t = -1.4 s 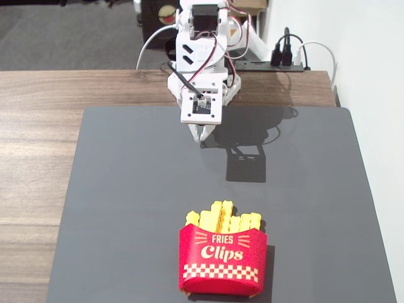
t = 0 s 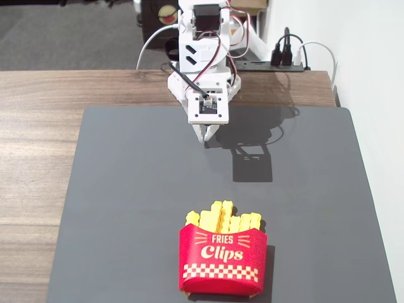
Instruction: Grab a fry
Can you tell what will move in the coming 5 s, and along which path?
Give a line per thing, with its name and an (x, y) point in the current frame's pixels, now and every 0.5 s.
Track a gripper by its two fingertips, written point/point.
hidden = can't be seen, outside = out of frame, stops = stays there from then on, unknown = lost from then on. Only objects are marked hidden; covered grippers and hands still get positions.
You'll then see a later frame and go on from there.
yellow crinkle fry clip: (212, 237) (212, 237) (212, 237) (212, 237) (212, 237) (212, 237) (212, 237) (213, 237) (214, 227) (211, 181) (209, 145)
gripper: (203, 141)/(203, 141) (205, 126)/(205, 126) (206, 135)/(240, 136) (209, 178)/(246, 180) (201, 207)/(238, 211) (206, 217)/(237, 220) (209, 221)/(225, 222) (210, 221)/(215, 222) (214, 205)/(219, 206) (211, 158)/(215, 159) (208, 124)/(212, 124)

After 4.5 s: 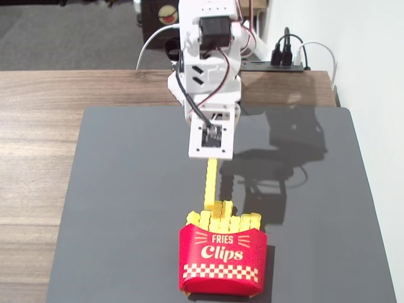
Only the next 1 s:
yellow crinkle fry clip: (211, 181) (209, 145) (205, 157)
gripper: (211, 158)/(215, 159) (208, 124)/(212, 124) (205, 132)/(210, 132)

